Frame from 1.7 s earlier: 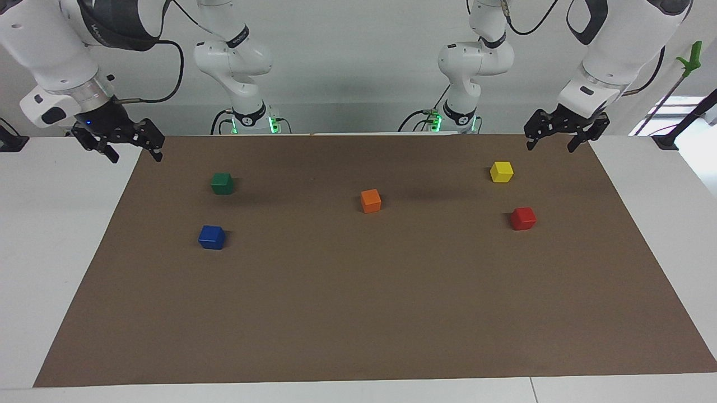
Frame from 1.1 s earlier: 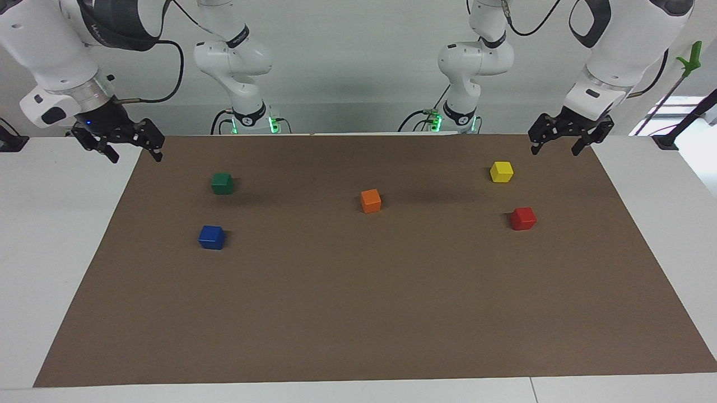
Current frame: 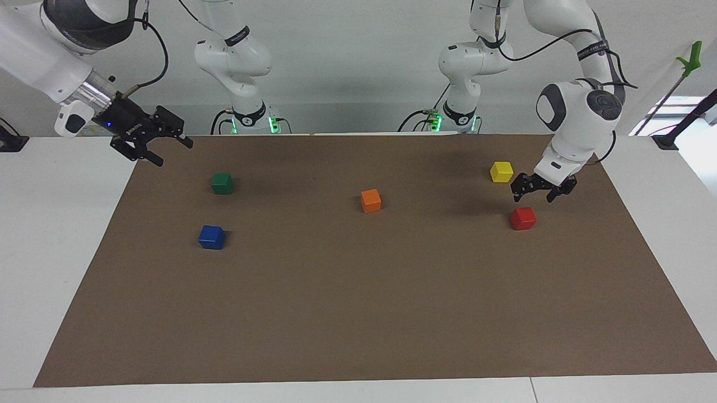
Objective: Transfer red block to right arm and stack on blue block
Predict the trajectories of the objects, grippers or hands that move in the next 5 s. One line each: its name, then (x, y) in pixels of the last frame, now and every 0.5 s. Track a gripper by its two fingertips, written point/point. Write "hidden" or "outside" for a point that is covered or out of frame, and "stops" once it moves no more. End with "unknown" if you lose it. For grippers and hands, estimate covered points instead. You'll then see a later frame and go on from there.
red block: (523, 218) (523, 218) (523, 218) (524, 218) (531, 216) (528, 199) (495, 172) (461, 151) (433, 133) (419, 123) (414, 120)
robot's left gripper: (518, 201)/(548, 201) (512, 212)/(541, 212) (510, 214)/(538, 214) (515, 217)/(532, 216) (522, 216)/(539, 214) (525, 199)/(538, 192) (492, 171)/(497, 159) (460, 156)/(458, 140) (427, 140)/(425, 121) (418, 126)/(416, 106) (415, 126)/(412, 107)
robot's right gripper: (163, 163)/(191, 146) (204, 164)/(217, 139) (238, 163)/(238, 134) (284, 144)/(273, 114) (305, 141)/(286, 118) (338, 142)/(315, 121) (356, 142)/(333, 117) (368, 149)/(346, 125) (390, 161)/(369, 137) (416, 154)/(394, 130) (421, 145)/(399, 125)

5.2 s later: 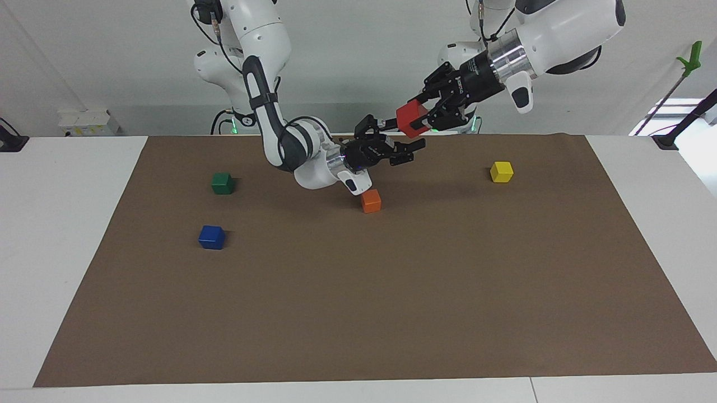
red block: (412, 119) (412, 118) (413, 118) (414, 118) (414, 118) (413, 118) (413, 118) (408, 121) (390, 132) (360, 127) (328, 110)
robot's left gripper: (413, 126)/(411, 107) (412, 124)/(410, 106) (414, 125)/(411, 106) (414, 125)/(411, 106) (414, 125)/(411, 106) (414, 125)/(411, 106) (414, 125)/(411, 105) (419, 130)/(414, 97) (426, 126)/(419, 94) (442, 126)/(434, 96) (461, 142)/(465, 118)
robot's right gripper: (424, 141)/(401, 120) (423, 139)/(400, 119) (416, 137)/(391, 117) (422, 126)/(403, 107) (422, 122)/(408, 110) (422, 122)/(408, 110) (422, 123)/(408, 110) (420, 124)/(406, 111) (398, 140)/(384, 126) (370, 133)/(359, 118) (336, 120)/(331, 104)

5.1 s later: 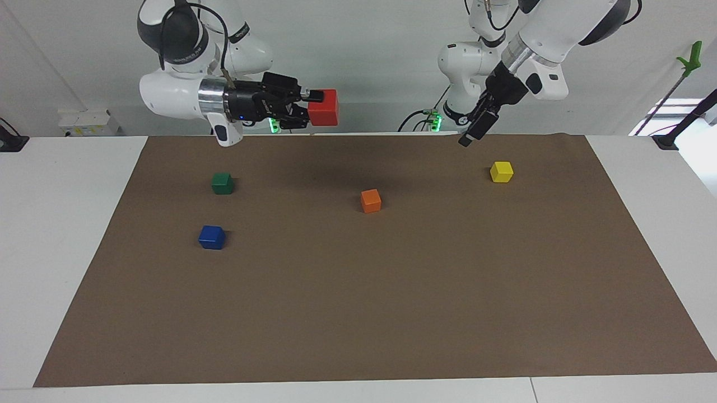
red block: (323, 107) (298, 106) (265, 114) (229, 126) (203, 136) (191, 155) (191, 178) (193, 200) (196, 219) (202, 228) (204, 228)
robot's left gripper: (464, 143)/(471, 121) (504, 148)/(528, 136) (515, 148)/(548, 145) (518, 149)/(552, 147) (531, 155)/(566, 151) (530, 157)/(566, 153) (521, 157)/(557, 154) (519, 156)/(555, 153) (516, 156)/(552, 153) (515, 157)/(551, 154) (509, 156)/(545, 155)
robot's right gripper: (328, 115)/(325, 98) (299, 113)/(304, 97) (260, 119)/(274, 108) (219, 128)/(239, 123) (187, 133)/(210, 133) (183, 152)/(205, 153) (184, 178)/(205, 178) (183, 203)/(203, 203) (186, 220)/(206, 219) (196, 228)/(215, 227) (195, 229)/(215, 228)

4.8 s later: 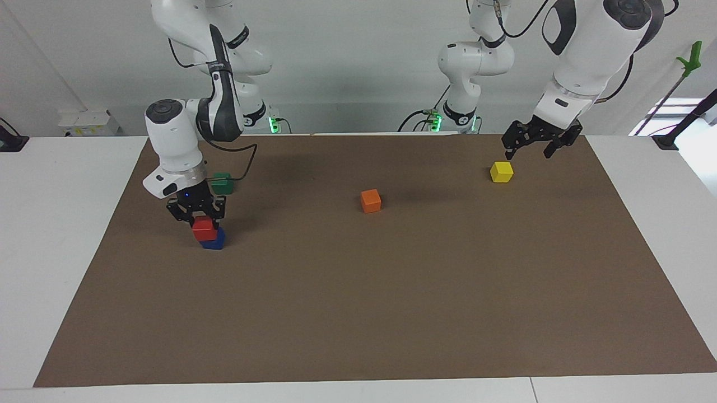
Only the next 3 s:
robot's right gripper: (195, 229)/(215, 228) (196, 229)/(215, 228) (195, 228)/(216, 227) (186, 227)/(220, 225) (159, 204)/(198, 202) (142, 153)/(184, 151) (134, 144)/(176, 143)

